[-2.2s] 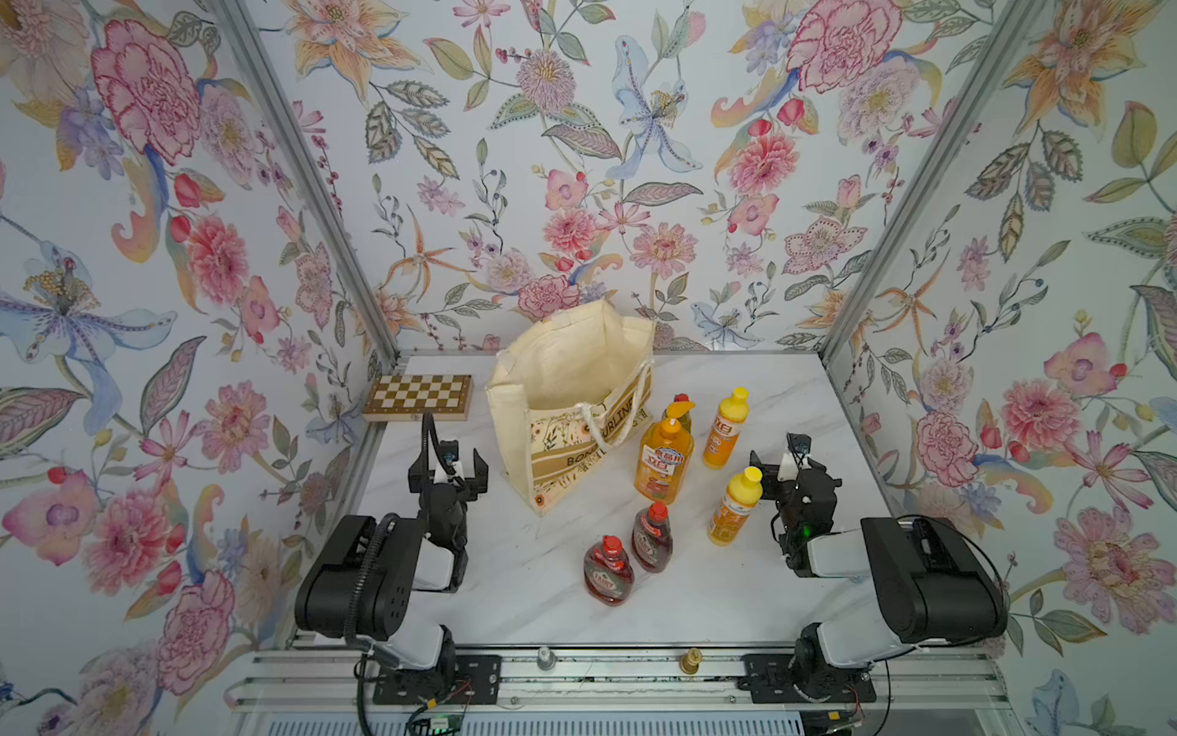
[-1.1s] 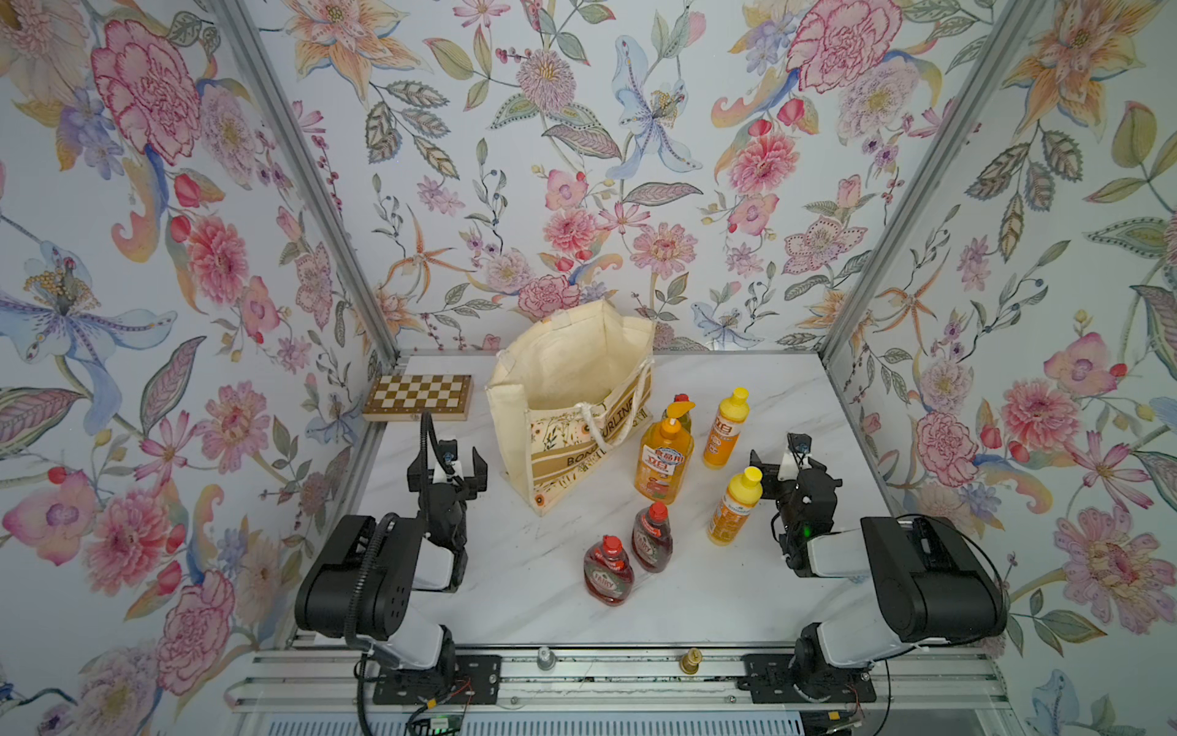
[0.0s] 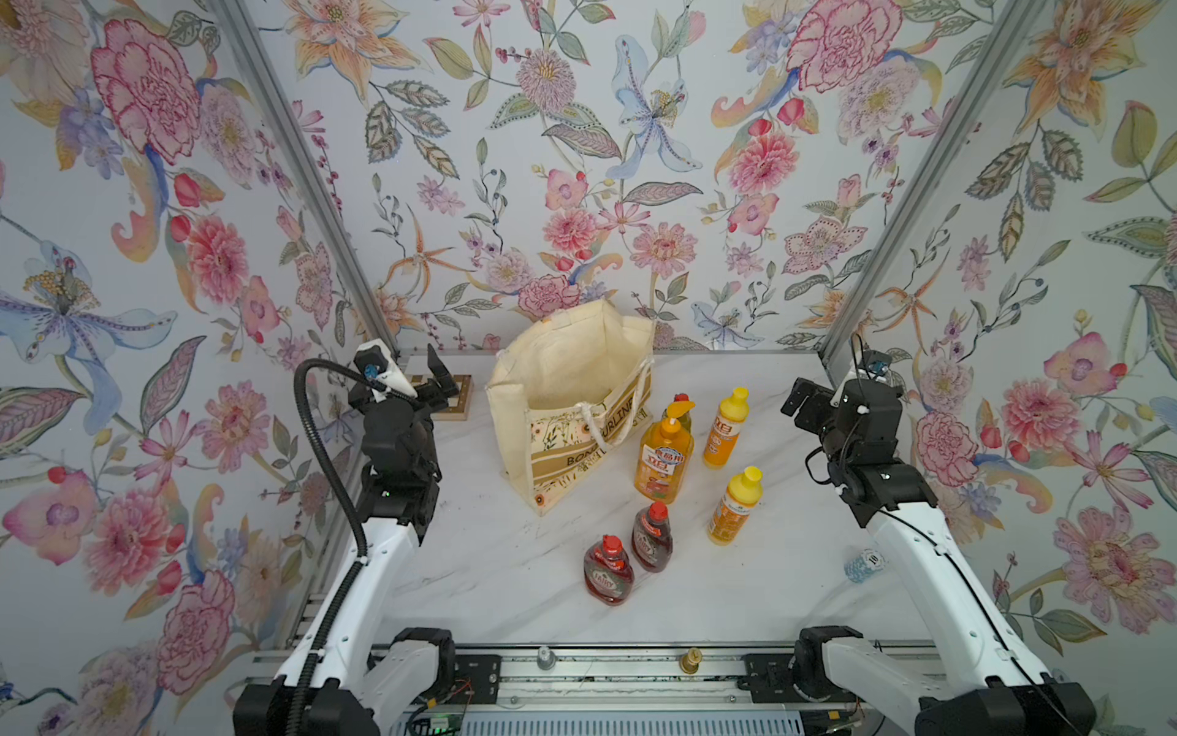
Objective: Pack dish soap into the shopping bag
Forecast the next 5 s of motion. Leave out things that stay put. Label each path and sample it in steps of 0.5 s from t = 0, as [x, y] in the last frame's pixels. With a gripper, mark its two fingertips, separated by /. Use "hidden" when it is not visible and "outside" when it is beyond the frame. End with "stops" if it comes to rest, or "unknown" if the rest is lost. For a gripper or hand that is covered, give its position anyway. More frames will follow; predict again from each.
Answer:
cream canvas shopping bag: [570, 403] [570, 403] [570, 403] [566, 404] [557, 407] [548, 429] stops
robot's left gripper: [371, 367]/[429, 347] [440, 326]/[492, 319] [481, 329]/[526, 332] [501, 334]/[514, 335] [496, 344]/[498, 344] [488, 358]/[489, 358] [483, 371]/[496, 370] [461, 366]/[501, 362] [441, 363]/[494, 357] stops
robot's right gripper: [798, 383]/[849, 402] [698, 366]/[752, 373] [610, 370]/[662, 368] [585, 383]/[631, 379] [593, 395]/[606, 393] [601, 414]/[602, 414] [593, 432]/[618, 423] [622, 419]/[658, 404] [656, 442]/[693, 432] [657, 436]/[690, 431] [652, 427]/[681, 423]

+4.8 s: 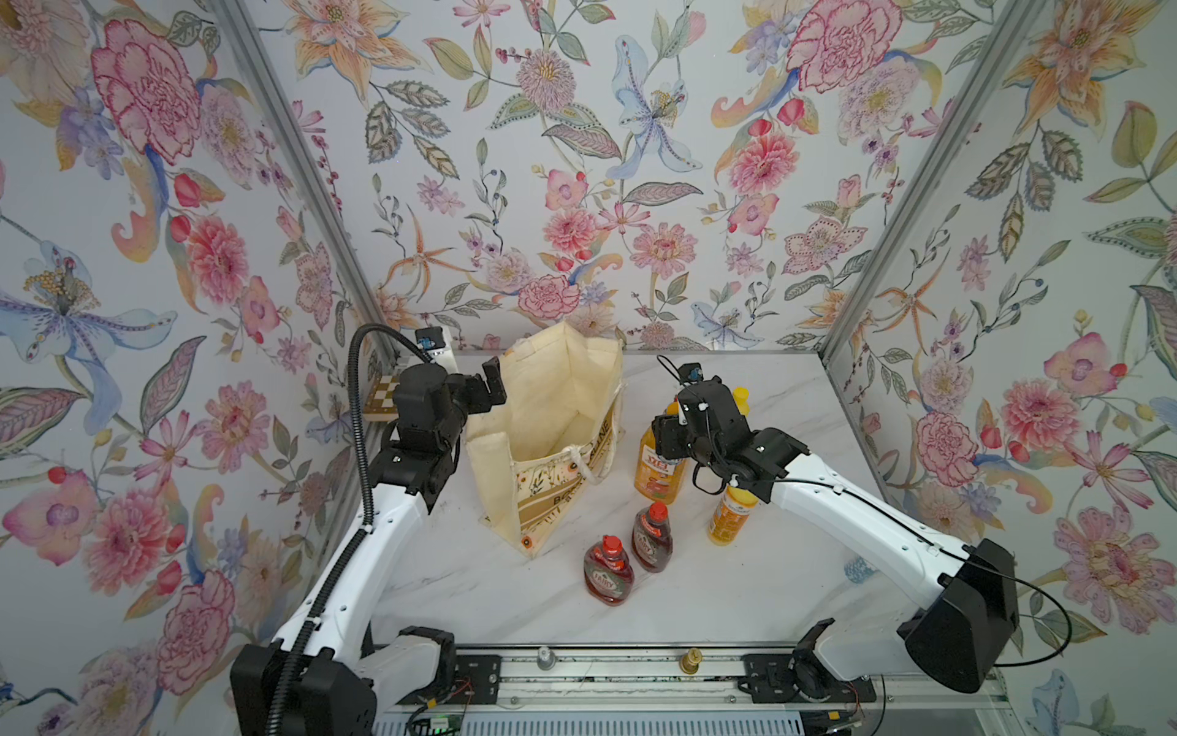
large orange pump soap bottle: [662, 456] [662, 456] [663, 457] [666, 456] [666, 426] [677, 380] [650, 343] [629, 312] [588, 322] [566, 339] [565, 382]
robot's left gripper: [444, 367]/[496, 360] [450, 370]/[501, 364] [454, 370]/[504, 365] [455, 368]/[503, 364] [453, 370]/[500, 367] [453, 370]/[500, 367] [467, 373]/[506, 371] [490, 372]/[509, 372] [503, 372]/[513, 372] stops
robot's right gripper: [654, 425]/[685, 422] [653, 431]/[679, 427] [657, 428]/[673, 424] [659, 436]/[674, 431] [658, 400]/[674, 394] [675, 347]/[694, 340] [638, 303]/[658, 295] [623, 267]/[644, 258] [571, 277]/[590, 269] [549, 295]/[566, 287] [547, 374]/[561, 366]

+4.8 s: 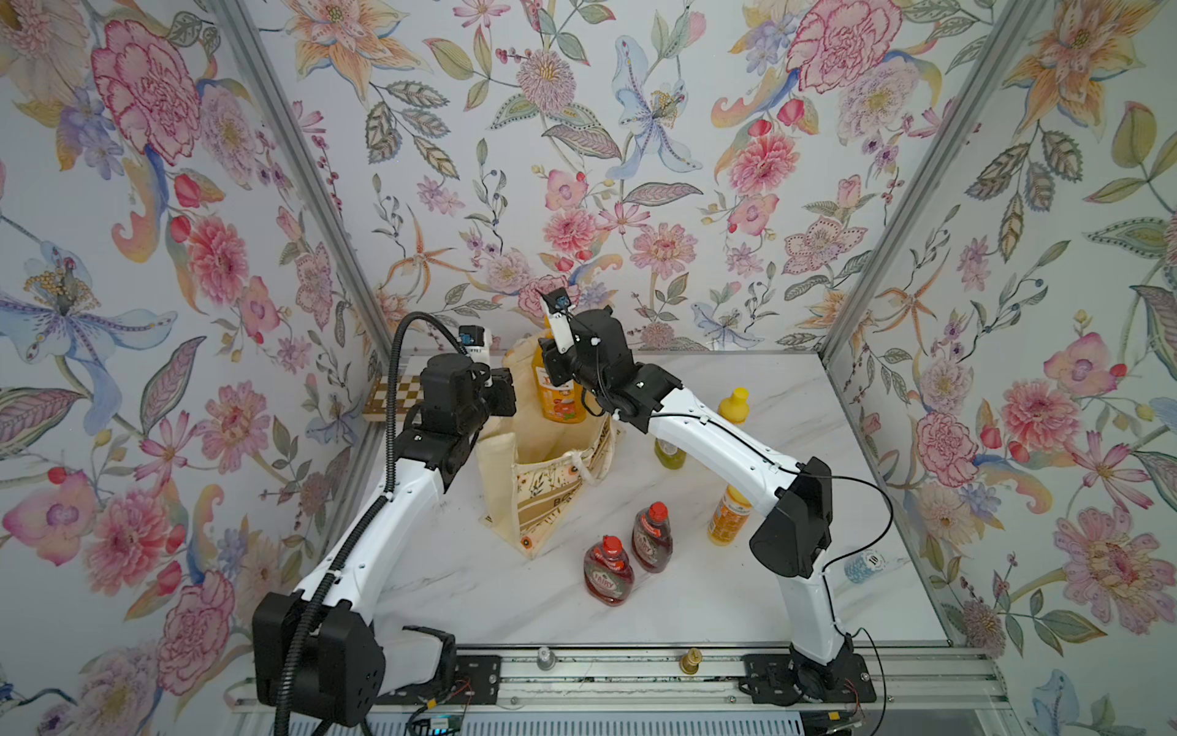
cream canvas shopping bag: [548, 438] [550, 438] [552, 436] [555, 434] [561, 436] [571, 436] [574, 436] [572, 435] stops
large orange pump soap bottle: [561, 372] [570, 397] [574, 394] [579, 392] [588, 394] [599, 397] [597, 397] [593, 399] [585, 395] stops
robot's left gripper: [507, 371]/[509, 371] [507, 371]/[509, 371] [510, 371]/[511, 371] [504, 372]/[505, 372] [488, 376]/[489, 376] [478, 371]/[509, 369] [493, 352]/[537, 356] [527, 364]/[528, 364] [509, 363]/[510, 364] stops
robot's right gripper: [541, 339]/[556, 331] [553, 371]/[567, 363] [557, 364]/[571, 358] [565, 363]/[579, 357] [574, 362]/[588, 357] [590, 364]/[604, 359] [583, 366]/[598, 361] [579, 366]/[594, 363] stops

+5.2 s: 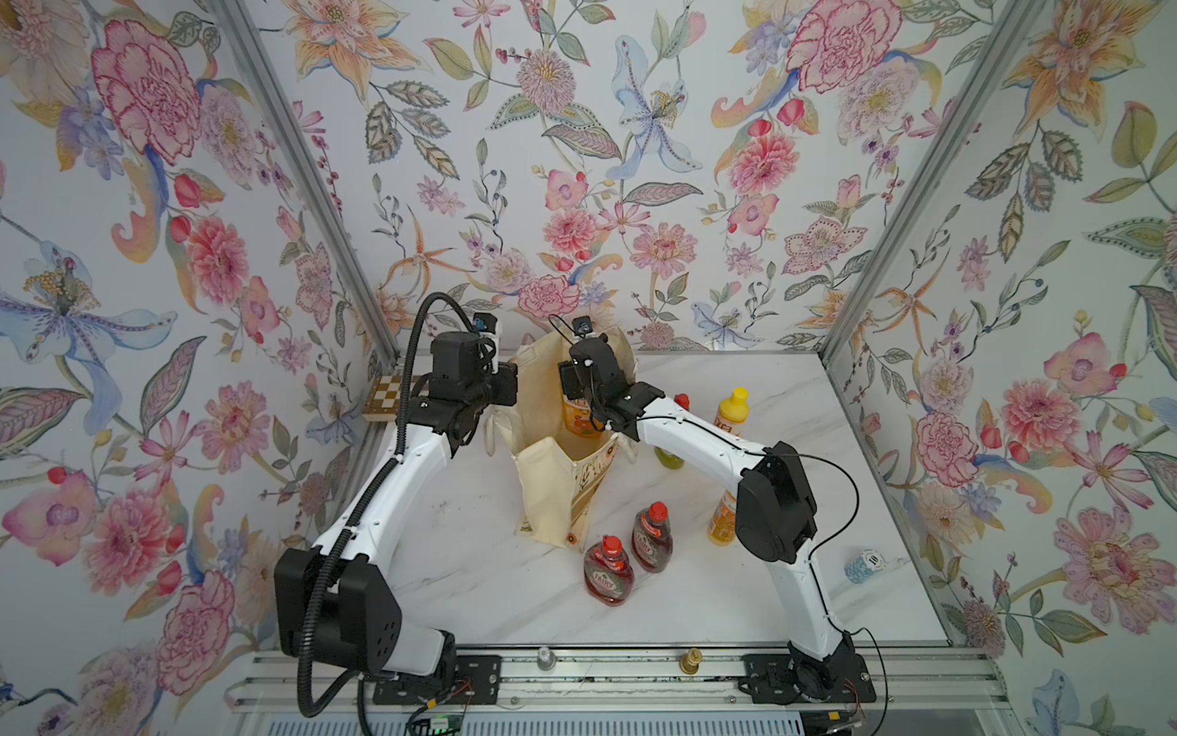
red Fairy dish soap bottle: [609, 569] [609, 569] [609, 569] [609, 569] [609, 569] [609, 569] [609, 569] [608, 569] [605, 570] [605, 566] [608, 528]
robot's left gripper: [506, 367]/[507, 367] [507, 365]/[511, 365] [494, 359]/[523, 362] [458, 357]/[512, 359] [444, 375]/[498, 372] [438, 376]/[493, 370] [441, 382]/[494, 376] [441, 382]/[495, 376] [443, 384]/[496, 378] [450, 385]/[501, 380] [465, 395]/[508, 394]
robot's right gripper: [566, 363]/[595, 356] [557, 341]/[597, 332] [563, 332]/[612, 319] [621, 359]/[674, 343] [618, 466]/[661, 442] [591, 555]/[622, 524] [597, 572]/[623, 544] [596, 570]/[619, 546] [595, 558]/[607, 545] [598, 560]/[610, 546] [606, 513]/[620, 500]

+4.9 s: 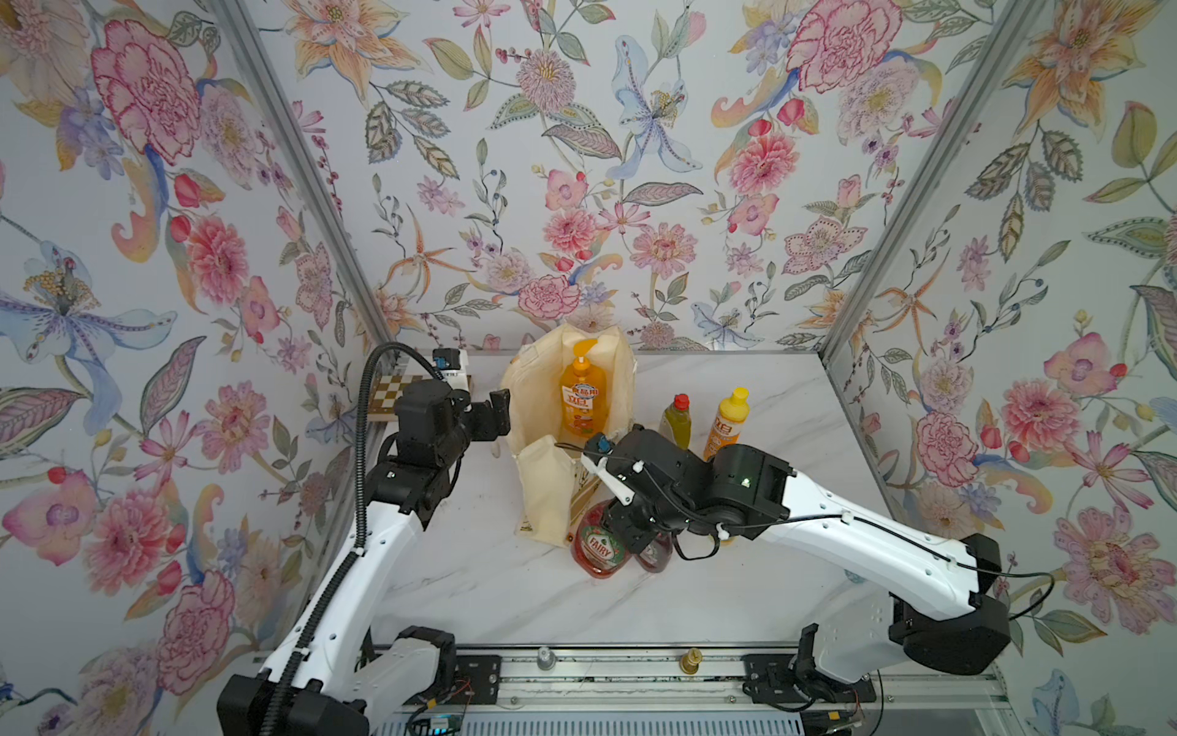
red Fairy dish soap bottle: [605, 537] [623, 467] [635, 408] [604, 399] [574, 389] [569, 407] [571, 433] [580, 434] [592, 425] stops
robot's left gripper: [463, 394]/[507, 392] [472, 399]/[521, 401] [484, 414]/[532, 418] [496, 419]/[543, 427] [498, 420]/[545, 430] [489, 417]/[537, 424] [495, 410]/[525, 412] [506, 421]/[514, 421] [503, 429]/[508, 429] [473, 406]/[516, 405] [488, 417]/[537, 412]
robot's right gripper: [603, 523]/[617, 510] [631, 447]/[646, 435] [641, 388]/[656, 381] [623, 361]/[638, 355] [577, 364]/[592, 359] [568, 388]/[583, 382] [553, 416]/[567, 409] [574, 416]/[588, 409] stops

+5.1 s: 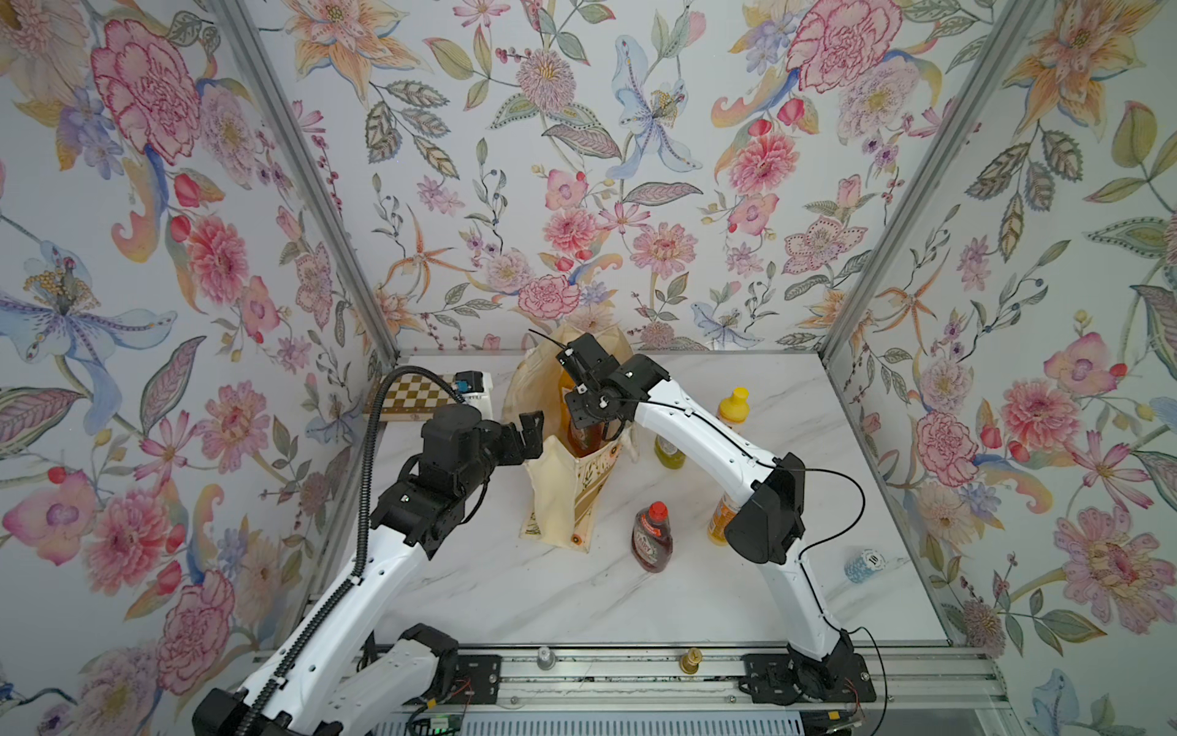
red Fairy dish soap bottle: [590, 427] [590, 427] [593, 421] [582, 422] [573, 428] stops
robot's left gripper: [493, 419]/[541, 415] [508, 437]/[554, 437] [511, 456]/[545, 460] [527, 446]/[534, 447] [534, 441]/[539, 442] [536, 441]/[541, 442] [537, 441]/[542, 443] [537, 441]/[542, 442] [537, 441]/[541, 442] [535, 440]/[540, 441] [530, 432]/[546, 435]
robot's right gripper: [580, 410]/[594, 405] [583, 409]/[597, 404] [590, 402]/[604, 398] [575, 399]/[590, 394] [564, 409]/[578, 404] [564, 409]/[578, 405] [562, 406]/[576, 403] [560, 403]/[574, 400] [556, 397]/[577, 394] [550, 375]/[580, 372] [546, 365]/[591, 356]

